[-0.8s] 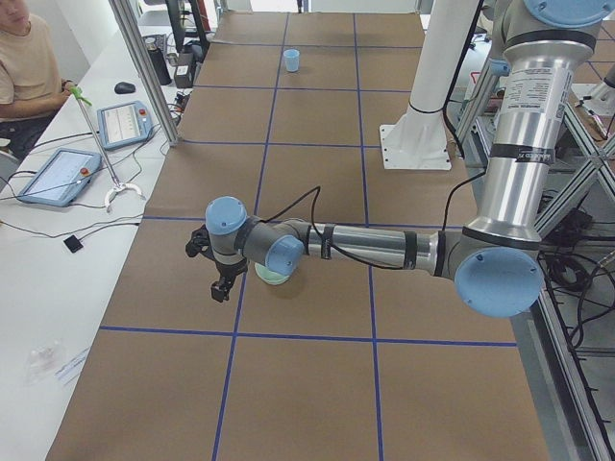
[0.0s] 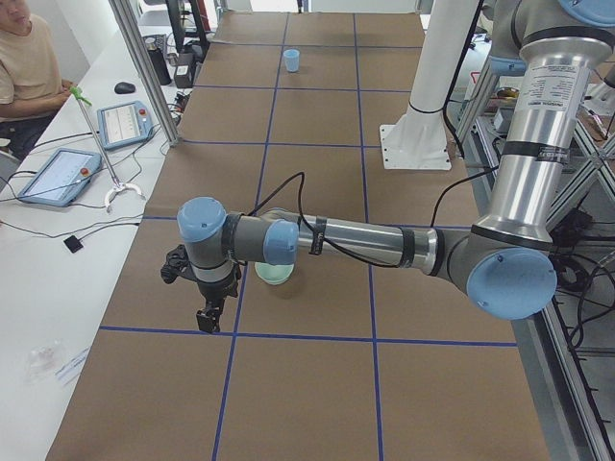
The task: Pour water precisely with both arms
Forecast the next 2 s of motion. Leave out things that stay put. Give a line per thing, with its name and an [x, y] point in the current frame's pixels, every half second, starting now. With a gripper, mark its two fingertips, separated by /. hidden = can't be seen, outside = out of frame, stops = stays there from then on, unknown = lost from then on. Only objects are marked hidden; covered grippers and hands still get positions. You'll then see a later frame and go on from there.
robot's left gripper: [216, 330]/[233, 298] [230, 341]/[244, 307] [240, 344]/[253, 310] [264, 342]/[275, 308] [266, 342]/[277, 308]

